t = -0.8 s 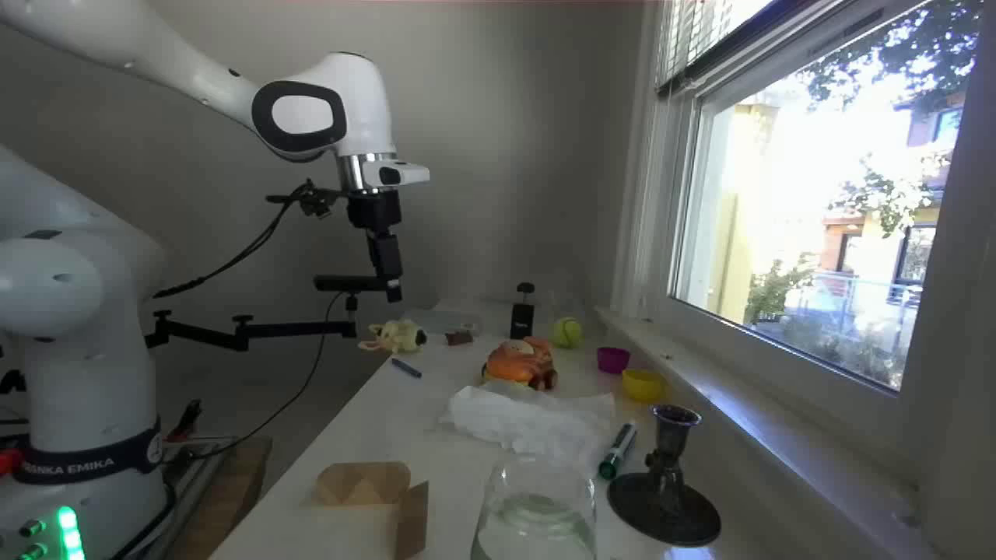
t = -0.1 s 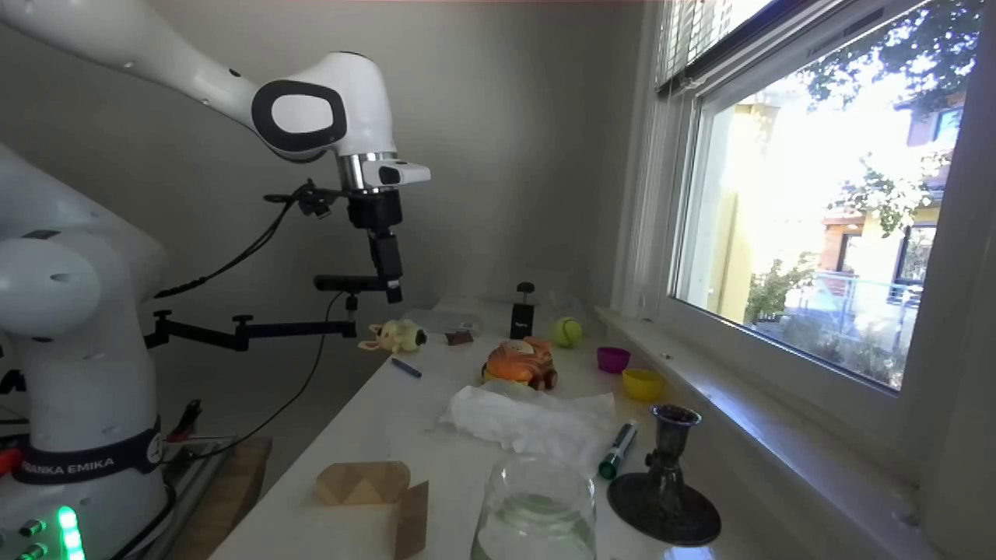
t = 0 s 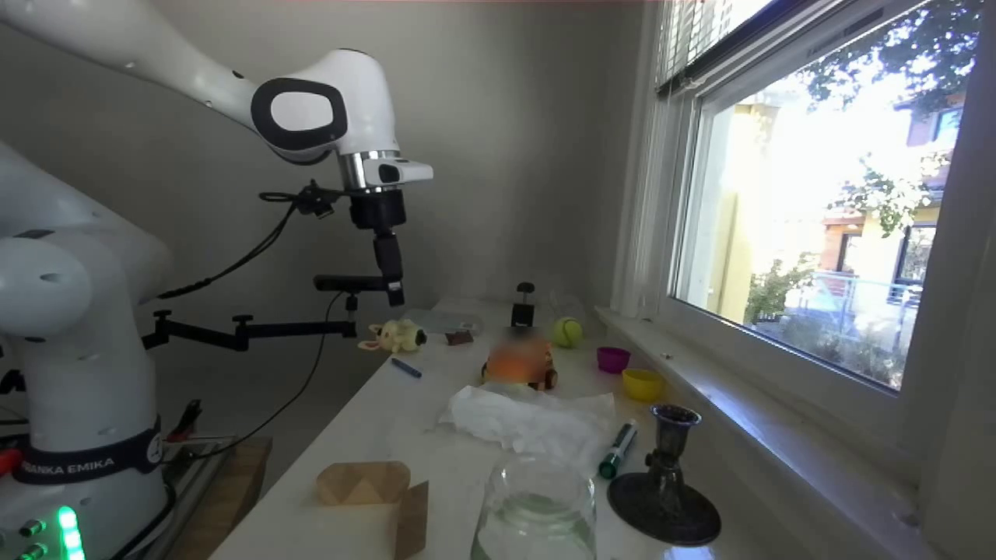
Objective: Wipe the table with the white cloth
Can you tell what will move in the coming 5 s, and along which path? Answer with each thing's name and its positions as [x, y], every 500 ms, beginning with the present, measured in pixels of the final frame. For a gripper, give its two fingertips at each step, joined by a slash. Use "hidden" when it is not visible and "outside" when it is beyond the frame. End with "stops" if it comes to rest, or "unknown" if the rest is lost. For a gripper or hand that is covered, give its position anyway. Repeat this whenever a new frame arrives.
gripper: [398, 305]/[395, 293] [405, 334]/[420, 323] [417, 370]/[438, 353] [416, 374]/[437, 357] [436, 401]/[456, 378] [467, 432]/[484, 403] [500, 433]/[511, 404] [502, 435]/[511, 412] [502, 435]/[511, 411] [500, 433]/[511, 404] [508, 430]/[512, 415]

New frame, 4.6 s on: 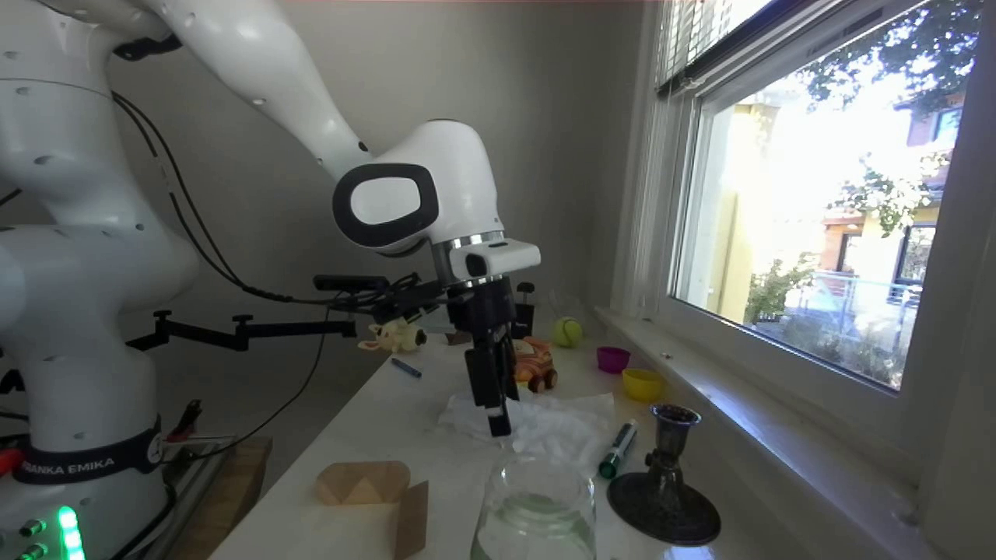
white cloth: [531, 423] [526, 440] [521, 458] [509, 480] [512, 470] [511, 457] [509, 463] [512, 456] [514, 431] [507, 453] [512, 446]
gripper: [502, 434]/[511, 406] [509, 428]/[513, 416] [512, 425]/[512, 425] [474, 498]/[474, 498] [492, 457]/[492, 457] [494, 422]/[494, 422] [466, 487]/[466, 486] [484, 449]/[484, 449] [491, 417]/[491, 417] [471, 473]/[472, 472] [488, 437]/[488, 437]

